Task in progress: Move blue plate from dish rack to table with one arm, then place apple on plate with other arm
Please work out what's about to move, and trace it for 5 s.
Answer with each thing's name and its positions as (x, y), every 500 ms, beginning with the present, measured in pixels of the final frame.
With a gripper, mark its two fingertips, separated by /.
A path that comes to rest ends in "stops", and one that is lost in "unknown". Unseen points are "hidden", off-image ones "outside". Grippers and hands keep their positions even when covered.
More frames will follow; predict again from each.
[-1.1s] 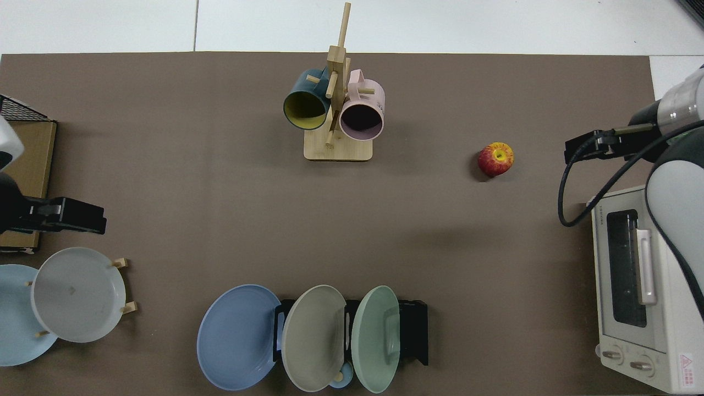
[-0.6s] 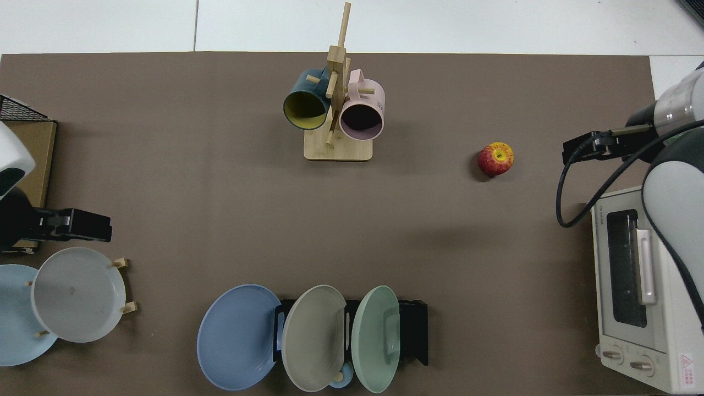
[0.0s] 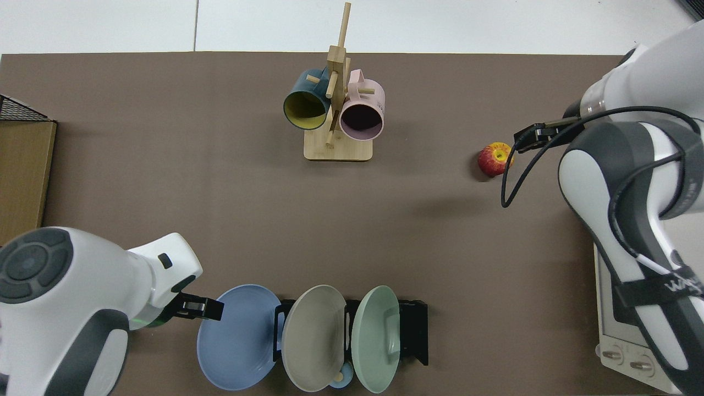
blue plate: (239, 337) (239, 337) (242, 337) (235, 332) (217, 310) (233, 256) (285, 231) (319, 219) (333, 219) stops
red-yellow apple: (495, 160) (495, 160) (495, 160) (495, 160) hidden (493, 157) hidden (504, 169) (488, 174) (463, 183) (417, 201)
robot's left gripper: (212, 312)/(162, 306) (230, 335)/(185, 329) (227, 336)/(201, 332) (210, 332)/(205, 331) (171, 310)/(166, 310) (196, 259)/(192, 259) (250, 235)/(247, 236) (289, 224)/(286, 225) (307, 224)/(303, 224) (303, 226)/(285, 226) (253, 222)/(229, 219)
robot's right gripper: (574, 142)/(524, 148) (536, 129)/(493, 135) (519, 134)/(480, 138) (514, 148)/(476, 151) (507, 153)/(477, 157) (509, 143)/(477, 147) (508, 155)/(474, 160) (527, 160)/(490, 163) (499, 171)/(462, 172) (487, 179)/(449, 178) (441, 194)/(403, 192)

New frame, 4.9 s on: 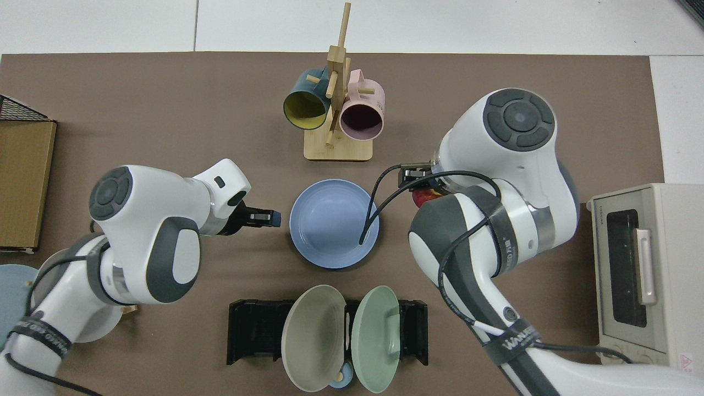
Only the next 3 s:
red-yellow apple: (429, 195) (377, 221) (348, 233) (338, 232) stops
robot's left gripper: (278, 222)/(256, 221) (181, 219)/(139, 211) (154, 218)/(92, 208) (149, 215)/(89, 208) (143, 213)/(82, 207) stops
robot's right gripper: (450, 190)/(413, 188) (395, 216)/(359, 214) (363, 221)/(330, 219) (355, 223)/(323, 220) (358, 224)/(318, 220) (430, 166)/(384, 166) (544, 135)/(495, 141)

